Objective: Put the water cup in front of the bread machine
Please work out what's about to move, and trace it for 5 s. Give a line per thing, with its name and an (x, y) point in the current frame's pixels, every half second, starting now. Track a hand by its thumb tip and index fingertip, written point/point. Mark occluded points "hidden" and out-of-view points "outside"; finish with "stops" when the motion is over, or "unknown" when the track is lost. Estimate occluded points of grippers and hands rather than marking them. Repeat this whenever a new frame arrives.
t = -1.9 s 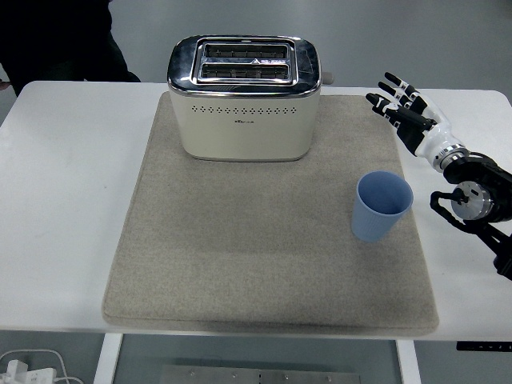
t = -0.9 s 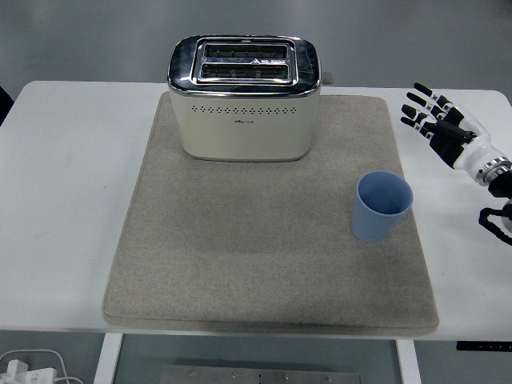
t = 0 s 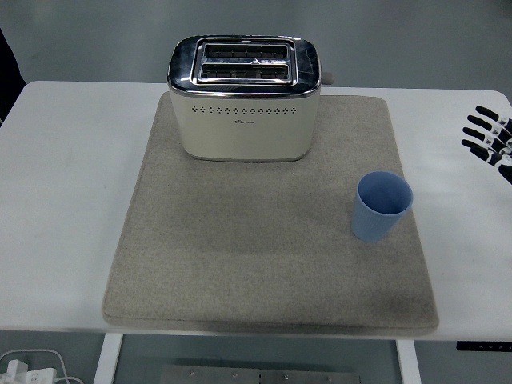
blue plastic cup: (381, 206) (381, 206) (381, 206) (381, 206) (381, 206) (378, 207) (374, 209) (369, 210) (363, 210) (354, 212) (346, 215)
black and white robot hand: (471, 150)/(477, 108) (481, 192)/(477, 146) (463, 221)/(456, 175) (437, 218)/(436, 169) (408, 224)/(410, 173) (388, 229)/(391, 177) (378, 229)/(380, 177) (366, 226)/(368, 175) (350, 222)/(354, 172) (338, 224)/(342, 173) (331, 227)/(333, 178)

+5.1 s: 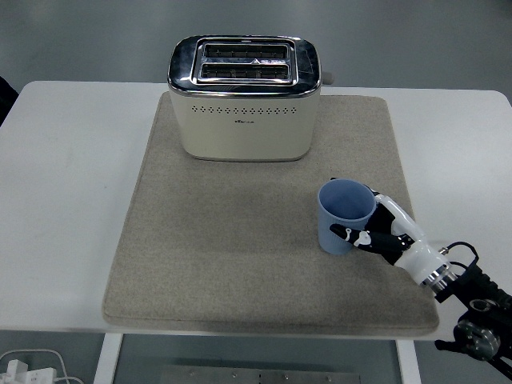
blue plastic cup: (345, 216) (337, 194) (307, 167) (263, 165) (241, 164) (244, 165) (250, 169) (253, 171) (255, 171) (257, 171) (260, 171)
black and white robot hand: (330, 227)/(331, 179) (321, 205)/(332, 159) (290, 179)/(313, 135) (246, 176)/(268, 131) (223, 175)/(245, 130) (225, 175)/(242, 131) (230, 177)/(242, 134) (234, 180)/(245, 137) (235, 181)/(246, 136) (236, 179)/(250, 131) (238, 177)/(254, 129)

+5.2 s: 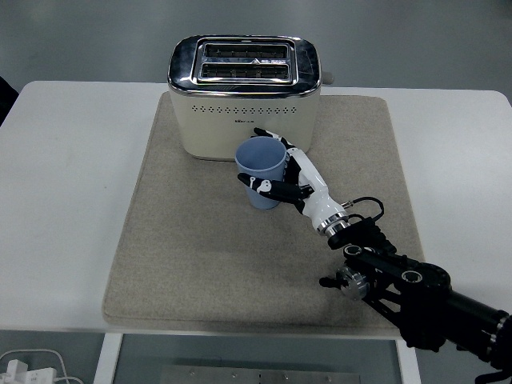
blue plastic cup: (262, 171) (247, 178) (248, 180) (250, 179) (254, 179) (254, 179) (258, 180) (261, 177) (267, 177) stops
black and white robot hand: (238, 176)/(254, 130) (226, 181)/(246, 130) (227, 184)/(247, 133) (230, 184)/(250, 133) (240, 189)/(259, 140) (248, 191)/(266, 142) (261, 193)/(279, 145) (272, 187)/(291, 141) (289, 180)/(309, 135) (316, 165)/(336, 123) (355, 137)/(378, 100)

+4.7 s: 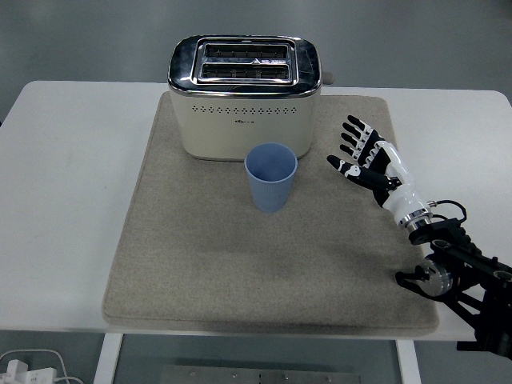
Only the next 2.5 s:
black and white robot hand: (328, 158)/(349, 117) (371, 126)/(392, 91) (404, 108)/(413, 73) (420, 98)/(422, 63) (403, 98)/(404, 62) (386, 95)/(387, 59)

